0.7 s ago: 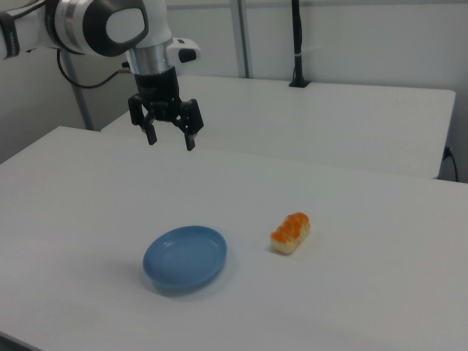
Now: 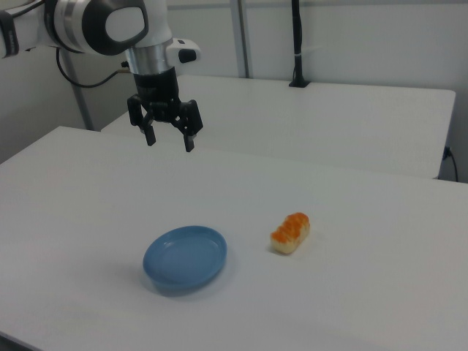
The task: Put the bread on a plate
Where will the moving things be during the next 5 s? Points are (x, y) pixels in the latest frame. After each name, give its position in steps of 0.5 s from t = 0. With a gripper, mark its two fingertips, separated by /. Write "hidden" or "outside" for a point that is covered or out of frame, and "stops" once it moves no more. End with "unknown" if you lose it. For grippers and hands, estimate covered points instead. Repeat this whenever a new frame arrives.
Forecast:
orange-topped bread roll: (290, 233) (290, 233) (290, 233) (290, 233) (290, 233) (290, 233) (291, 232) (291, 231) (286, 224) (265, 206) (212, 214)
gripper: (190, 150)/(155, 145) (190, 150)/(155, 145) (203, 154)/(168, 149) (256, 180)/(221, 178) (293, 209)/(258, 206) (297, 231)/(265, 223) (302, 236)/(271, 228) (302, 241)/(278, 235) (301, 229)/(282, 225) (277, 213)/(258, 206) (222, 221)/(201, 217)

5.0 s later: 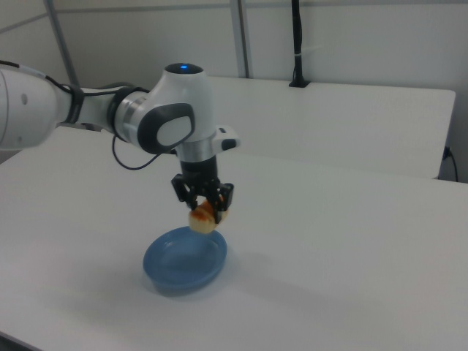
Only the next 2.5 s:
orange-topped bread roll: (208, 215) (191, 227) (182, 246) (179, 253) stops
gripper: (219, 222)/(198, 218) (201, 234)/(181, 231) (193, 243)/(167, 239) (195, 241)/(162, 236) (205, 190)/(172, 185) (196, 144)/(163, 140)

